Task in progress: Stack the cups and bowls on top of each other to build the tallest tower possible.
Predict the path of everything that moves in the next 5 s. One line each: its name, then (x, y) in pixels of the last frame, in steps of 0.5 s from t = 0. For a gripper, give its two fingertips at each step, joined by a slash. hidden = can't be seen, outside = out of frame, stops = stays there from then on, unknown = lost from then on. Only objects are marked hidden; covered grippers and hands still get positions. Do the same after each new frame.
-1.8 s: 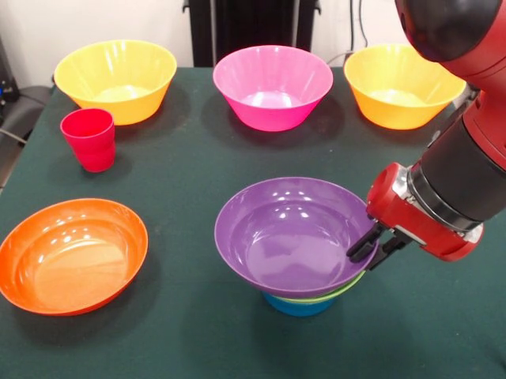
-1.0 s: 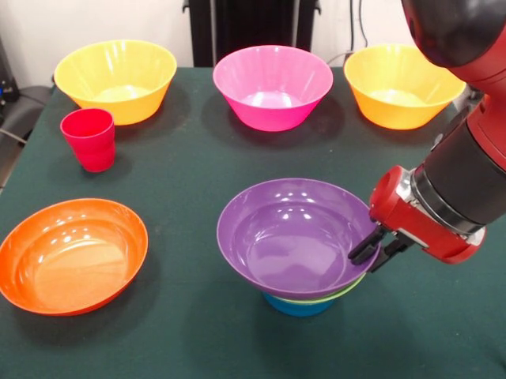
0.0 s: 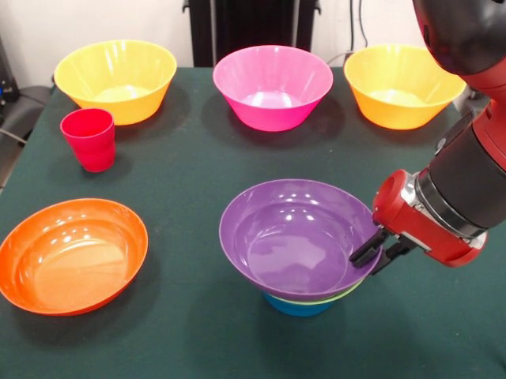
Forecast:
purple bowl: (300, 240) (309, 241) (321, 243) (321, 244) (316, 243) (314, 243) (313, 243) (312, 244) (311, 244) (308, 245) (302, 242)
gripper: (364, 269)/(364, 269) (371, 266)/(371, 266) (387, 263)/(387, 263) (386, 260)/(386, 260) (380, 258)/(380, 258) (378, 261)/(378, 261) (378, 263)/(378, 263) (377, 264)/(377, 264) (377, 265)/(377, 265) (372, 269)/(372, 269) (367, 263)/(367, 263)

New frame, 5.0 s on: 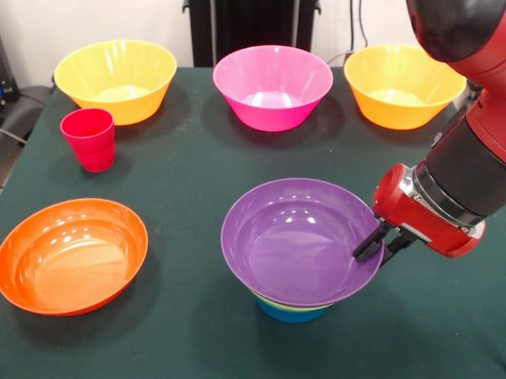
purple bowl: (302, 242) (298, 237) (294, 231) stops
green bowl: (297, 254) (293, 249) (289, 243) stops
blue bowl: (294, 268) (290, 264) (287, 258) stops
gripper: (368, 264)/(368, 264) (363, 254)/(363, 254) (357, 246)/(357, 246) (356, 246)/(356, 246) (356, 246)/(356, 246) (360, 250)/(348, 242) (358, 257)/(329, 239) (354, 258)/(326, 239) (357, 261)/(328, 243) (352, 268)/(322, 249) (361, 250)/(331, 230)

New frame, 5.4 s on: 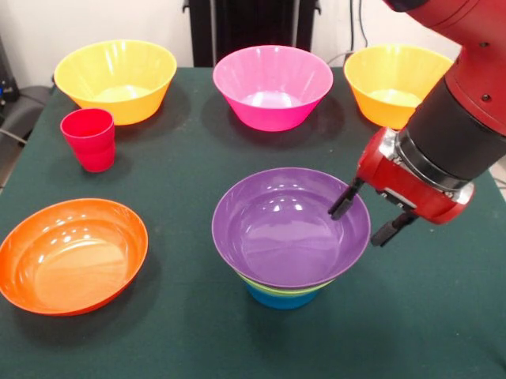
gripper: (372, 241)/(341, 221) (393, 237)/(360, 217) (423, 191)/(387, 170) (449, 92)/(409, 69) outside outside outside (230, 7)/outside (236, 28)/(216, 16) (238, 46)/(218, 35) (249, 64)/(230, 54)

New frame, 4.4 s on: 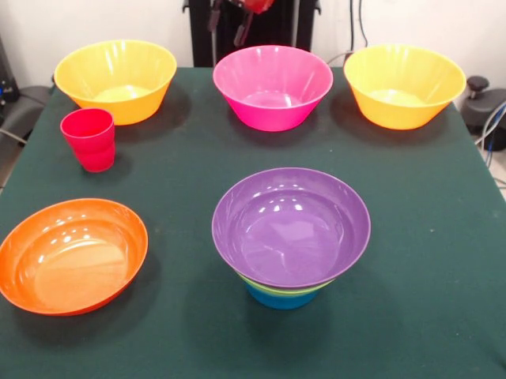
gripper: (236, 43)/(217, 32) (247, 62)/(228, 51) (259, 68)/(240, 58) (263, 71)/(245, 60) (266, 64)/(247, 53) (273, 44)/(254, 33) (279, 51)/(259, 39) (294, 70)/(272, 58) (311, 84)/(288, 72) (324, 108)/(300, 95) (324, 124)/(301, 111)

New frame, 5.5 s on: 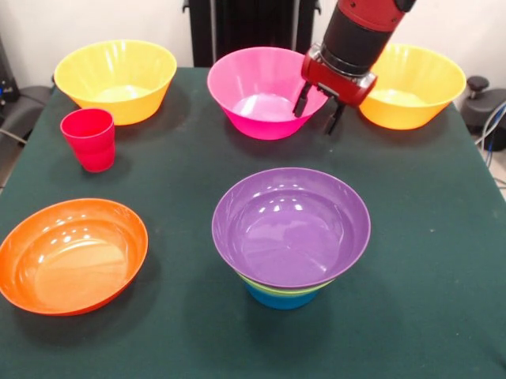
pink bowl: (268, 92) (269, 91) (269, 92) (268, 93) (267, 94) (266, 94) (266, 94) (264, 92) (261, 90) (259, 92) (257, 96)
gripper: (324, 131)/(302, 118) (324, 134)/(302, 121) (324, 134)/(303, 121) (321, 122)/(300, 109) (318, 109)/(298, 95) (307, 119)/(287, 105) (295, 133)/(275, 120) (296, 135)/(276, 122) (300, 135)/(281, 123) (301, 135)/(282, 122) (304, 130)/(286, 117)

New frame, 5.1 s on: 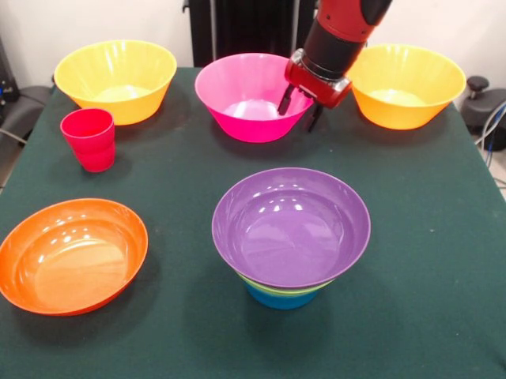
pink bowl: (256, 96) (258, 97) (257, 94) (259, 89) (259, 79) (252, 74) (260, 87) (287, 95) (328, 95) (349, 100) (349, 108)
gripper: (305, 129)/(286, 116) (308, 113)/(301, 109) (303, 106)/(303, 106) (302, 107)/(302, 107) (302, 100)/(302, 100) (304, 95)/(304, 95) (311, 112)/(311, 112) (345, 124)/(345, 124) (395, 122)/(395, 122) (418, 129)/(418, 129) (415, 139)/(415, 139)

